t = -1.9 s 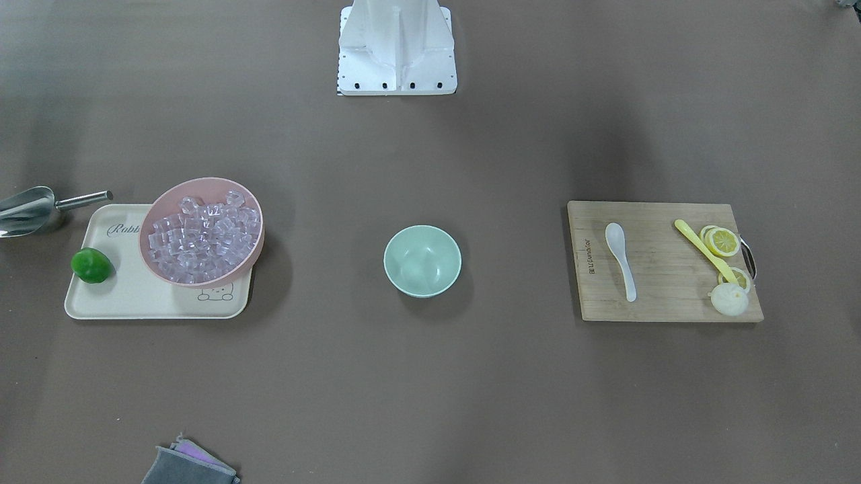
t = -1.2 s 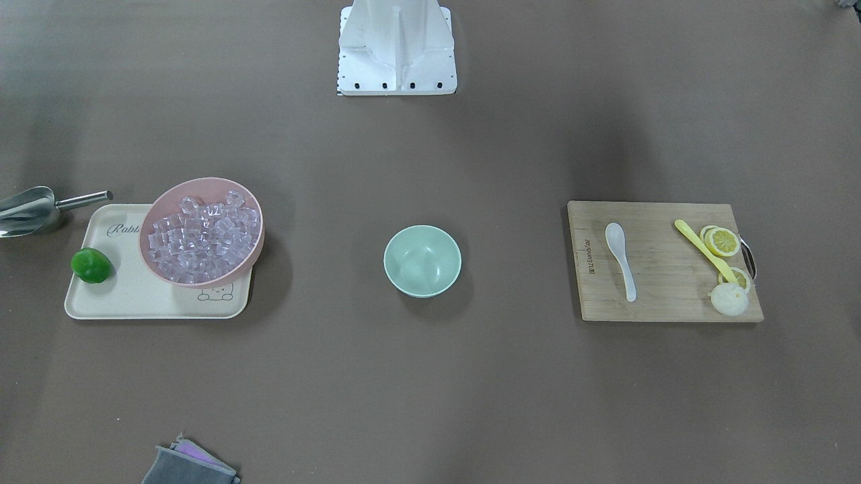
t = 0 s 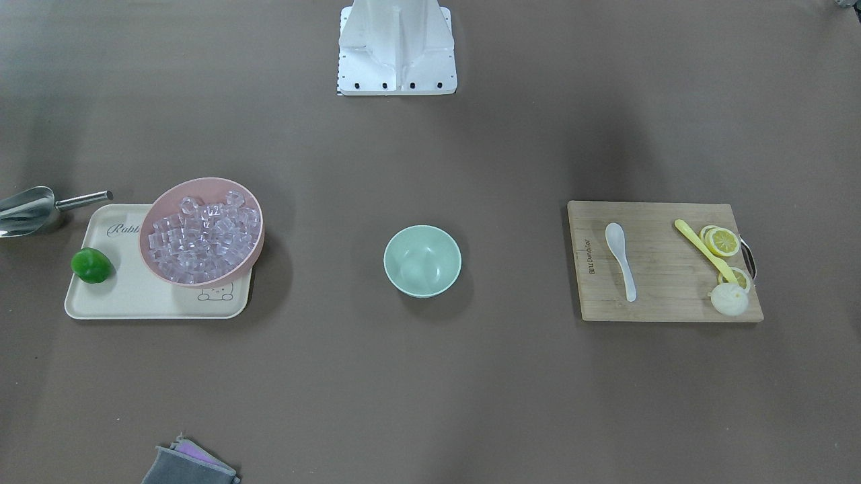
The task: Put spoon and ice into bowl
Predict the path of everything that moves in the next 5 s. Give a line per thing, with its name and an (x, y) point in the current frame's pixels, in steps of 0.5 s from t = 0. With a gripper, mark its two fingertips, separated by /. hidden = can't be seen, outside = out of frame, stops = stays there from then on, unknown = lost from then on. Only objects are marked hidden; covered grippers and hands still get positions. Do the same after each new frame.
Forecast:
white spoon: (620, 258) (620, 258) (620, 258) (620, 258) (620, 258) (620, 258) (621, 259) (623, 259) (620, 255) (605, 237) (589, 230)
robot's left gripper: outside outside outside outside/(843, 211) (763, 256)/(710, 248) (676, 269)/(626, 266) (655, 279)/(607, 276) (647, 284)/(611, 281) (633, 285)/(624, 284) (619, 267)/(610, 266) (589, 259)/(579, 259)
robot's right gripper: outside outside outside outside outside outside outside (22, 201)/outside (35, 202)/outside (49, 200)/outside (126, 195)/(72, 201)

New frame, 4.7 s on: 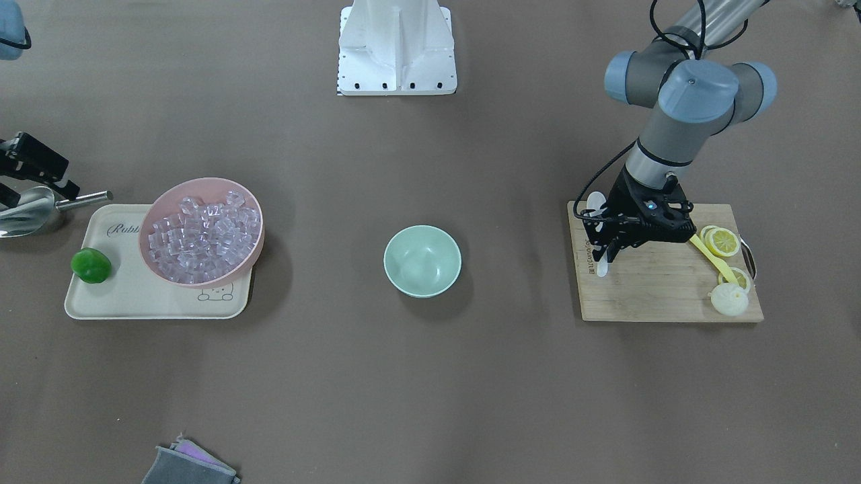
white spoon: (599, 230) (582, 230) (570, 230) (570, 230) (569, 230) (568, 229) (568, 229) (561, 227) (478, 210) (446, 240) (425, 264)
clear ice cube: (222, 229) (222, 229) (222, 229) (222, 229) (222, 229) (222, 229) (222, 229) (222, 227) (222, 213) (239, 201) (262, 191)
robot's left gripper: (607, 260)/(597, 259) (583, 260)/(573, 259) (580, 260)/(571, 259) (579, 260)/(570, 260) (578, 260)/(569, 259) (578, 259)/(568, 259) (578, 258)/(568, 258) (571, 254)/(562, 253) (492, 241)/(482, 241) (424, 270)/(414, 270) (437, 294)/(427, 294)
robot's right gripper: (72, 197)/(16, 203) (162, 196)/(109, 204) (217, 199)/(165, 213) (228, 219)/(181, 236) (234, 226)/(194, 241) (237, 226)/(201, 239) (235, 229)/(210, 238) (232, 228)/(218, 233) (233, 215)/(218, 221) (246, 202)/(231, 207) (272, 195)/(257, 200)

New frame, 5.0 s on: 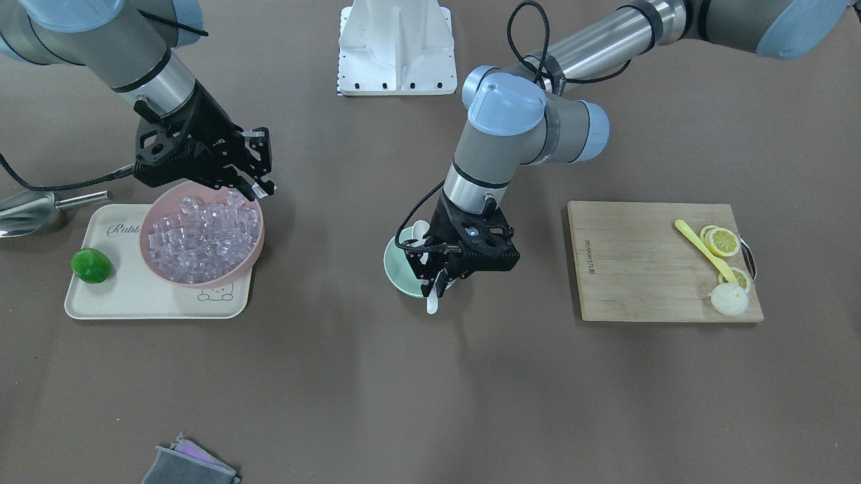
clear ice cube: (261, 191) (283, 190) (316, 197) (372, 219) (399, 230) (413, 237) (415, 245) (417, 254) stops
robot's left gripper: (437, 294)/(427, 294) (437, 294)/(427, 294) (452, 291)/(423, 292) (588, 289)/(536, 285) (682, 285)/(629, 278) (694, 287)/(640, 280) (714, 289)/(659, 282) (808, 280)/(746, 266) outside/(818, 244) outside/(828, 223) outside/(847, 203)
robot's right gripper: (272, 195)/(256, 200) (298, 193)/(283, 198) (316, 196)/(300, 201) (376, 221)/(361, 224) (414, 248)/(399, 250) (424, 245)/(406, 247) (426, 233)/(378, 237) (297, 198)/(240, 205) (156, 169)/(94, 177) (3, 165)/outside outside

